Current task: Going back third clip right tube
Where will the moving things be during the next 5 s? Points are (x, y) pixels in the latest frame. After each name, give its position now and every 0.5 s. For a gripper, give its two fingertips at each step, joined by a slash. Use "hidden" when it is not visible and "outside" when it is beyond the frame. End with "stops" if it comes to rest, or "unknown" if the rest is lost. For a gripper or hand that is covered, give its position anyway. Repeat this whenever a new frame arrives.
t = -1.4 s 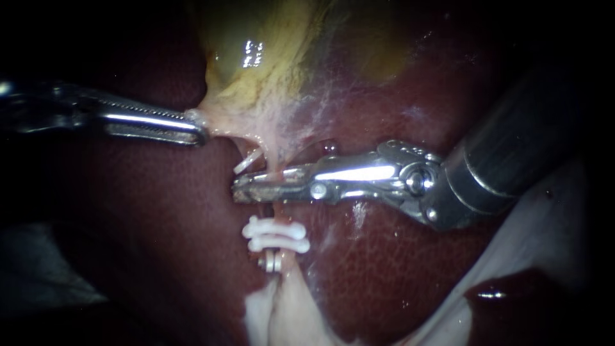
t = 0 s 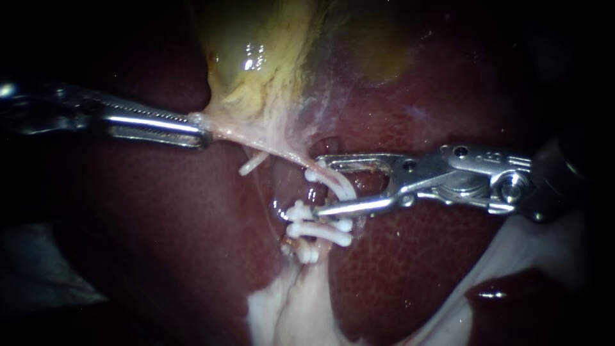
white surgical clip: (331, 184) (307, 177) (283, 171) (266, 168) (269, 152) (265, 142) (268, 169) (273, 173) (278, 177) (283, 180) (284, 180)
white surgical clip: (318, 215) (300, 212) (281, 209) (269, 208) (270, 195) (269, 189) (270, 211) (272, 215) (275, 219) (277, 222) (278, 223)
white surgical clip: (320, 232) (302, 228) (285, 224) (274, 222) (274, 210) (272, 205) (275, 227) (277, 230) (280, 234) stops
pale pink tissue tube: (338, 200) (316, 196) (293, 193) (279, 190) (280, 180) (278, 175) (278, 194) (279, 196) (280, 198) stops
right gripper: (318, 161)/(314, 212) (296, 157)/(288, 205) (274, 153)/(262, 198) (259, 150)/(245, 194) (261, 138)/(250, 175) (261, 134)/(250, 161) (258, 157)/(253, 189) (277, 155)/(273, 193) (296, 153)/(293, 198) (325, 151)/(325, 203) (385, 153)/(389, 215)

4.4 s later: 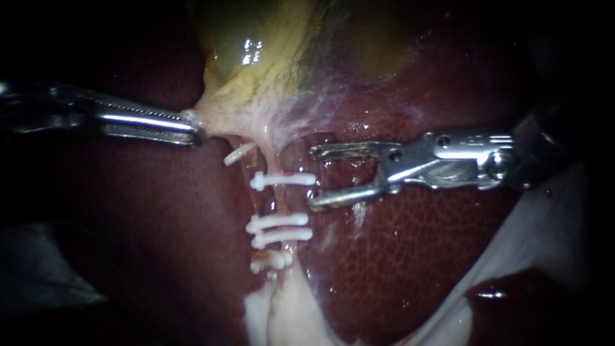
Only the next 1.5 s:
white surgical clip: (283, 180) (283, 180) (292, 183) (304, 185)
white surgical clip: (277, 222) (277, 222) (285, 225) (293, 227)
white surgical clip: (282, 236) (282, 236) (288, 240) (295, 241)
yellow-green gallbladder: (263, 64) (263, 64) (270, 65) (278, 67)
pale pink tissue tube: (281, 200) (281, 200) (289, 202) (300, 204)
left gripper: (200, 122)/(202, 137) (198, 120)/(200, 136) (213, 124)/(216, 139) (235, 129)/(237, 144)
right gripper: (310, 151)/(309, 201) (384, 152)/(388, 213) (387, 158)/(390, 219) (388, 158)/(391, 220)

